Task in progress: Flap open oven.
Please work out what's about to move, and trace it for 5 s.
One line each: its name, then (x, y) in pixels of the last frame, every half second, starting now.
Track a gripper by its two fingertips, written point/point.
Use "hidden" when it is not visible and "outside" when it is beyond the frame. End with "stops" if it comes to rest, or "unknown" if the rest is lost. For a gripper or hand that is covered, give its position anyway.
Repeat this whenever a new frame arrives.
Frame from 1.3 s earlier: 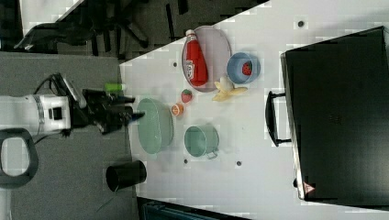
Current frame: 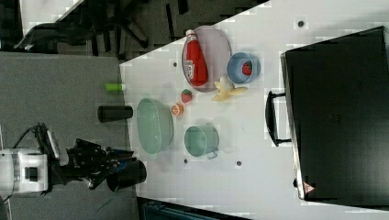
blue oven door with black handle: (287, 117) (287, 117) (287, 117) (287, 117) (287, 117) (287, 117) (285, 117) (282, 117) (279, 117) (275, 116) (274, 116)
black robot gripper: (134, 153)/(136, 159) (170, 143)/(174, 149) (208, 133)/(214, 138) (249, 121)/(255, 124) (269, 122)/(277, 125) (277, 120)/(286, 123) (275, 119)/(284, 121) (271, 118)/(279, 119) (265, 118)/(273, 120) (258, 121)/(265, 122) (240, 116)/(246, 119)

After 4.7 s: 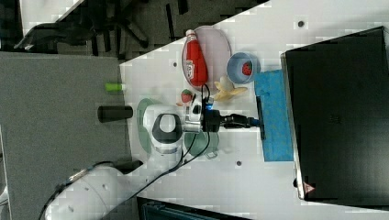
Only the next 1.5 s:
black robot gripper: (255, 122)/(261, 123) (228, 112)/(233, 115) (201, 103)/(205, 107) (177, 95)/(181, 100)

